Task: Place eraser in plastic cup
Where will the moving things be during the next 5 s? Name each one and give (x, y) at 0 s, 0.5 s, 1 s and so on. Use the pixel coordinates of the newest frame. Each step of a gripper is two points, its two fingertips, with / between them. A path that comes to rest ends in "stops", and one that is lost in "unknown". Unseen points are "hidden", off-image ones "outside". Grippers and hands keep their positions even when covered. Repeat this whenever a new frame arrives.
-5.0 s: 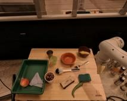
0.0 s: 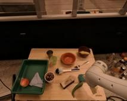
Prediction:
robot's right gripper: (94, 94)/(84, 78) (92, 94)/(82, 79) (91, 94)/(81, 79) (90, 93)/(80, 79) (85, 91)/(75, 78) (81, 88)/(71, 75) (77, 86)/(68, 73) (74, 86)/(67, 74) (72, 87)/(65, 75) (71, 86)/(66, 77) (68, 83)/(68, 81)

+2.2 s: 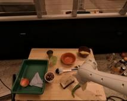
rectangular board eraser: (67, 82) (67, 82) (67, 82) (67, 82) (67, 82) (67, 82) (67, 81) (68, 80) (69, 79) (71, 78) (72, 77)
robot's right gripper: (83, 90)/(73, 77) (78, 86)/(69, 74) (76, 86)/(68, 73) (73, 87)/(66, 74) (72, 87)/(65, 75) (70, 85)/(66, 79) (68, 82)/(68, 81) (70, 81)/(70, 80) (72, 80)/(71, 78) (74, 76)/(73, 75) (75, 75)/(74, 74)

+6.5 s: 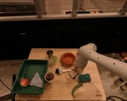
rectangular board eraser: (75, 73) (71, 70) (64, 65) (61, 61) (59, 60) (57, 58) (55, 57) (54, 57) (53, 57) (52, 57) (52, 57)
robot's right gripper: (76, 72)/(76, 71) (71, 69)/(71, 68) (66, 64)/(65, 63) (63, 61)/(62, 60) (61, 60)/(60, 59) (59, 58)/(59, 57) (57, 58)/(57, 57) (55, 57)/(55, 57) (54, 57)/(54, 57) (54, 59)/(53, 56) (56, 62)/(51, 54)

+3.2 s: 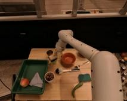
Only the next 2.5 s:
rectangular board eraser: (54, 57) (53, 57) (53, 57) (52, 57) (52, 57) (51, 58)
robot's right gripper: (56, 58)/(56, 57) (55, 57)/(54, 57) (54, 57)/(54, 57) (55, 60)/(52, 55) (56, 62)/(51, 54) (56, 62)/(51, 54)

